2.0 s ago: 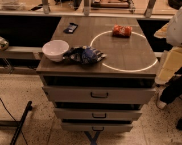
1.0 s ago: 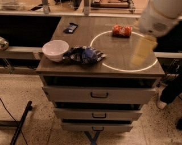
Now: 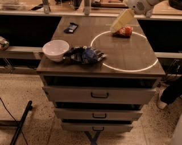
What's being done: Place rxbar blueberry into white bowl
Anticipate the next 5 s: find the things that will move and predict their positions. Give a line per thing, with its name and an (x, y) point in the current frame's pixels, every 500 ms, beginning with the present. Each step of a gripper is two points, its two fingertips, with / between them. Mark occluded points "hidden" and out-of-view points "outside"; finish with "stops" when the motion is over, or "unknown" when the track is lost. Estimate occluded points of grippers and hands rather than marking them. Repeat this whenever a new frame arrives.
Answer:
robot gripper: (112, 31)/(123, 2) (109, 25)/(120, 1) (102, 24)/(113, 0) (90, 24)/(101, 1) (78, 22)/(88, 2) (65, 20)/(75, 3) (61, 19)/(70, 3) (61, 19)/(70, 3) (61, 22)/(70, 6) (63, 26)/(72, 11) (64, 32)/(72, 17)

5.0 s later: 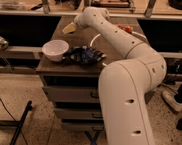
blue rxbar snack bar: (71, 28) (71, 28) (71, 28) (71, 28) (70, 27) (70, 27) (70, 27) (73, 27) (77, 29) stops
robot gripper: (64, 32)/(72, 17) (64, 33)/(72, 19) (64, 34)/(72, 20) (64, 33)/(71, 21) (66, 32)/(71, 23) (67, 30)/(71, 24) (68, 30)/(71, 25) (72, 27)/(74, 24) (77, 22)/(79, 19) (80, 18)/(82, 14) (78, 18)/(81, 13)

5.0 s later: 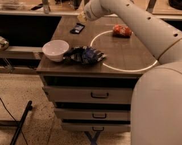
blue rxbar snack bar: (77, 29) (77, 29) (77, 29) (77, 29) (77, 29) (77, 28) (75, 27) (75, 27) (75, 27) (74, 23) (75, 20)
robot gripper: (78, 18)/(81, 13) (74, 26)/(79, 19) (71, 31)/(78, 21) (69, 34)/(78, 22) (68, 35)/(77, 23) (67, 34)/(76, 24) (69, 32)/(73, 27) (72, 29)/(73, 26) (70, 26)/(72, 23) (70, 21)/(72, 19) (71, 17)/(73, 14)

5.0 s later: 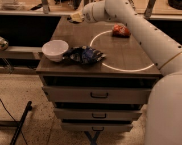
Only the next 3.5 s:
blue rxbar snack bar: (75, 20) (75, 20) (74, 21) (66, 24) (58, 30) (53, 37) (52, 43) (57, 49)
robot gripper: (71, 17)/(73, 14) (71, 17)/(73, 14) (72, 17)/(74, 14) (64, 19)/(66, 16) (56, 25)/(58, 22) (51, 32)/(53, 28) (49, 38)/(51, 34) (47, 45)/(50, 34)

